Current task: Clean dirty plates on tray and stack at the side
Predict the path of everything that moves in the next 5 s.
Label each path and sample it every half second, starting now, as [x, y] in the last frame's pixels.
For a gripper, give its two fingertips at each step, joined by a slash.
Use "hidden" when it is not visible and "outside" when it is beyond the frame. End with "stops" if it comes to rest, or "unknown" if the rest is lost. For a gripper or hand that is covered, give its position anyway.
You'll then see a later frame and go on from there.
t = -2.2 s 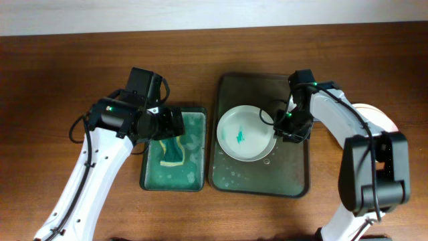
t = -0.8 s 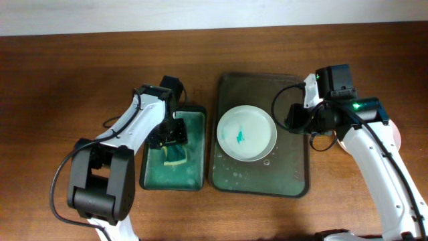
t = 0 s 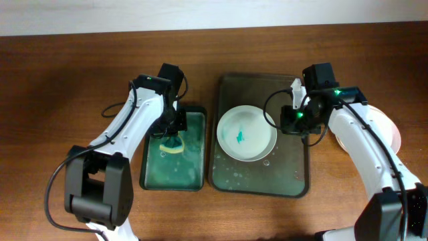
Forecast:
white plate: [247, 133] [247, 133] [246, 134] [246, 133] [244, 132] [243, 132] [243, 133] [250, 133] [258, 132] [261, 131] [263, 126]
green and yellow sponge: [172, 140] [221, 121] [225, 130] [248, 127] [231, 127] [209, 133] [183, 143] [177, 143] stops
robot's left gripper: [174, 135]/[174, 135] [220, 121]/[220, 121] [244, 134]/[244, 134] [255, 126]/[255, 126] [240, 137]/[240, 137] [216, 110]/[216, 110] [180, 140]/[180, 140] [139, 128]/[175, 121] [123, 129]/[162, 122] stops
robot's right gripper: [280, 128]/[283, 128] [271, 134]/[274, 135] [272, 136]/[272, 136] [273, 137]/[273, 137] [270, 138]/[270, 138] [270, 138]/[270, 138] [270, 139]/[271, 139] [278, 135]/[278, 135] [289, 129]/[289, 129] [290, 129]/[290, 129] [287, 125]/[287, 125]

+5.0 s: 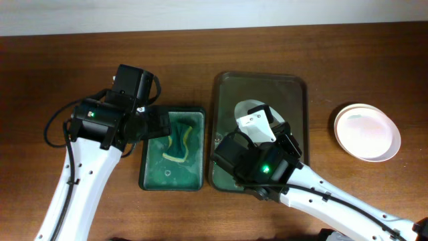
white plate: [263, 126] [266, 123] [266, 121] [258, 124] [286, 123] [319, 126] [353, 129] [366, 131] stops
robot's left gripper: [123, 129]/[162, 122] [123, 129]/[162, 122] [123, 129]/[162, 122] [123, 130]/[162, 123] [123, 130]/[162, 123] [123, 130]/[161, 123] [123, 130]/[162, 123] [123, 130]/[162, 123] [123, 130]/[161, 123] [123, 130]/[161, 123] [103, 141]/[137, 129]
robot's right gripper: [287, 125]/[287, 125] [290, 122]/[290, 122] [287, 121]/[287, 121] [282, 125]/[282, 125] [380, 128]/[380, 128] [358, 122]/[367, 135] [254, 140]/[279, 124] [291, 146]/[327, 133] [281, 152]/[314, 141] stops

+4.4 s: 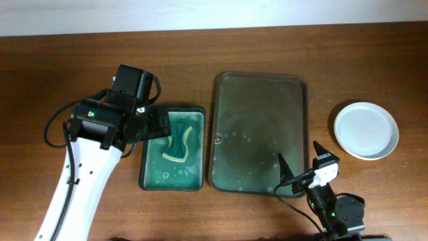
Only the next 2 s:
robot's left gripper: [123, 130]/[161, 123] [103, 138]/[139, 126] [95, 154]/[129, 144] [104, 157]/[136, 148] [104, 157]/[136, 148]

